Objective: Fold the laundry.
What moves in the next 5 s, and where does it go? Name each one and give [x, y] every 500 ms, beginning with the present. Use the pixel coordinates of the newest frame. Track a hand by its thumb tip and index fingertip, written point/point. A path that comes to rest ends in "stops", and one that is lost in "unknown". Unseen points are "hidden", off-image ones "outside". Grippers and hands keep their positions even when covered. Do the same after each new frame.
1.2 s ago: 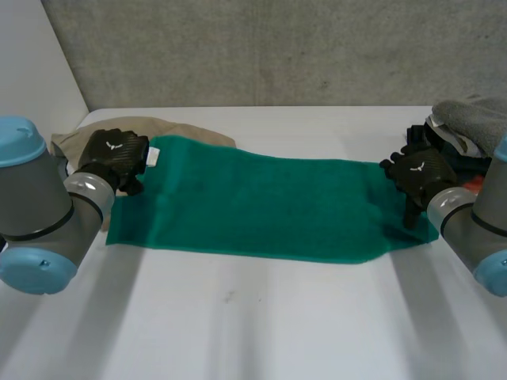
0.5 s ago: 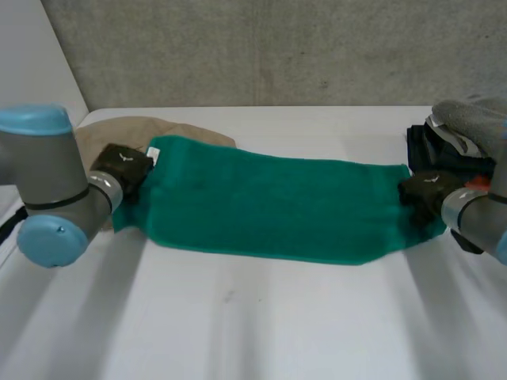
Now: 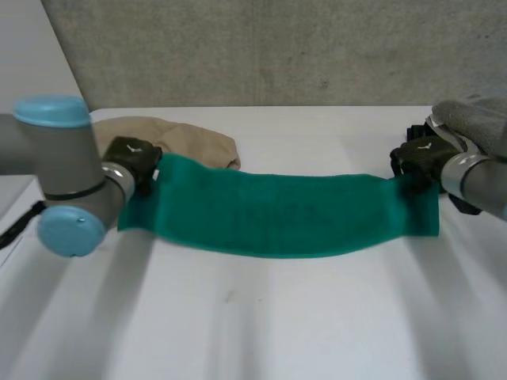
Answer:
green towel: [273, 210] [273, 210] [266, 208] [258, 206] [283, 204] [299, 209] [290, 236] [277, 274] [238, 12] [261, 158] [264, 192]
left gloved robot hand: [146, 192]/[158, 169] [135, 231]/[155, 182] [138, 247]/[161, 200] [141, 238]/[162, 191] [150, 249]/[171, 201] [157, 249]/[177, 215] [139, 249]/[158, 227] [107, 256]/[128, 239] outside [121, 146]/[131, 126] [113, 188]/[127, 167]
right gloved robot hand: [414, 188]/[396, 171] [410, 235]/[384, 189] [400, 242]/[375, 205] [394, 218]/[370, 187] [407, 187]/[390, 164] [411, 183]/[402, 163] [425, 228]/[405, 206] [453, 290]/[412, 264] [474, 6]/[459, 0] [394, 189]/[377, 168] [412, 232]/[388, 208]

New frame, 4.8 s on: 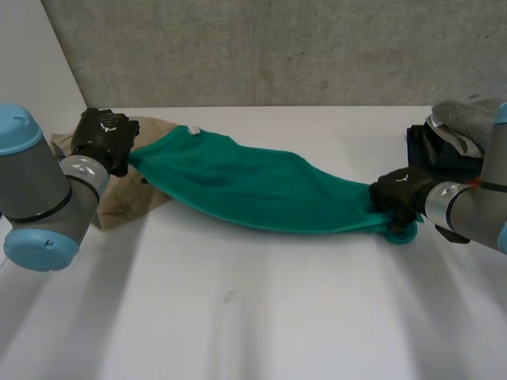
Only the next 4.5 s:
green towel: [261, 184] [268, 203] [235, 72] [235, 79] [257, 179] [263, 218] [269, 203] [272, 128] [270, 205] [275, 226]
left gloved robot hand: [121, 173]/[132, 152] [100, 211]/[119, 188] outside outside [121, 187]/[132, 163] [109, 224]/[127, 199] [74, 332]/[111, 305] outside [103, 288]/[128, 265] [125, 230]/[142, 209]
right gloved robot hand: [394, 228]/[375, 203] [439, 237]/[407, 214] outside outside [389, 236]/[369, 211] [411, 254]/[383, 230] [480, 214]/[448, 191] [477, 87]/[460, 70] [472, 250]/[440, 226] [447, 230]/[420, 206]

